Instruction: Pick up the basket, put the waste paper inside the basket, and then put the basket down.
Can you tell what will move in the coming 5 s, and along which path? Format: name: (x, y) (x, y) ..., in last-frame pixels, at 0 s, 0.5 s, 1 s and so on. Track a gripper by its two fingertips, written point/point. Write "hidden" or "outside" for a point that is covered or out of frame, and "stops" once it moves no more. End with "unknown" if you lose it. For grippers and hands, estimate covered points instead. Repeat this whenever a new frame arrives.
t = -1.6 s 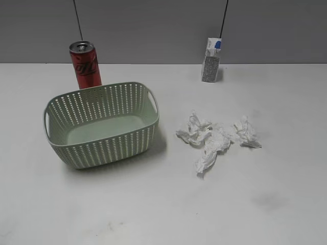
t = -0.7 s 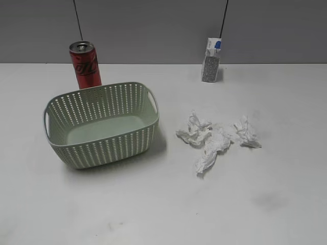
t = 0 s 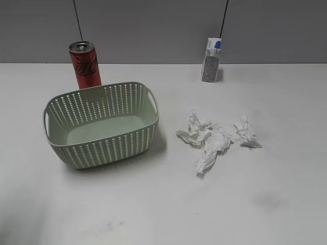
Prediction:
green perforated plastic basket: (102, 125) (102, 128) (103, 130) (101, 128) (87, 113) (81, 124) (80, 127) stops
small crumpled white paper: (247, 133) (247, 133) (247, 133) (247, 133) (247, 133) (247, 133) (248, 133) (249, 134) (250, 134) (203, 134) (148, 134)
robot's left gripper: outside (33, 117)/(55, 118) (53, 137)/(70, 136) (59, 129)/(59, 129) (40, 106)/(40, 106) (31, 129)/(31, 129) (33, 125)/(33, 125) stops
robot's right gripper: outside outside outside outside outside outside (309, 118)/outside (245, 125)/(263, 123) (242, 136)/(251, 135) (201, 68)/(201, 68) (105, 102)/(125, 87)

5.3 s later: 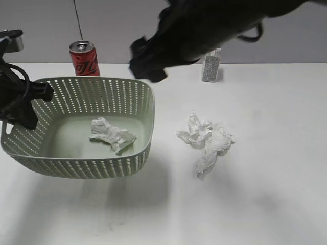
green perforated plastic basket: (80, 127) (80, 127) (80, 127) (80, 127) (80, 126) (80, 126) (80, 127) (80, 127) (80, 127) (82, 126) (90, 113)
small crumpled white paper: (112, 135) (112, 135) (112, 135) (112, 135) (113, 134) (112, 136) (111, 138) (111, 137) (111, 137) (113, 136) (116, 128)
long crumpled white paper: (214, 148) (215, 137) (218, 111) (216, 85) (106, 76) (73, 142) (67, 156) (67, 157) (67, 156) (69, 156) (78, 144)
crumpled white paper wad: (194, 131) (194, 131) (195, 131) (196, 131) (196, 131) (196, 131) (195, 132) (200, 131) (181, 62) (99, 78) (119, 109)
robot's left gripper: (33, 125)/(33, 125) (33, 125)/(33, 125) (33, 125)/(33, 125) (33, 125)/(33, 125) (34, 124)/(34, 124) (33, 124)/(33, 124) (33, 125)/(33, 125) (33, 125)/(33, 125) (33, 125)/(33, 125) (35, 125)/(35, 125) (41, 117)/(41, 117)
robot's right gripper: (129, 76)/(158, 60) (212, 129)/(237, 120) (214, 154)/(227, 148) (222, 83)/(222, 83) (109, 78)/(117, 72) (141, 48)/(170, 32) (193, 119)/(215, 109) (200, 134)/(208, 130) (208, 77)/(208, 77) (109, 62)/(117, 57) (152, 59)/(178, 44)

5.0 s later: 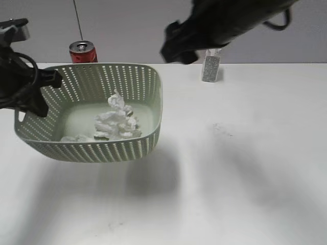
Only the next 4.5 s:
green perforated plastic basket: (90, 112) (144, 115) (146, 120) stops
small crumpled white paper: (116, 128) (157, 128) stops
long crumpled white paper: (79, 143) (134, 140) (136, 143) stops
crumpled white paper wad: (121, 111) (164, 114) (166, 119) stops
robot's left gripper: (45, 114)/(45, 114) (102, 115)/(102, 115) (89, 116)/(118, 116) (44, 70)/(76, 71) outside outside stops
robot's right gripper: (167, 54)/(193, 41) (300, 26)/outside outside outside stops

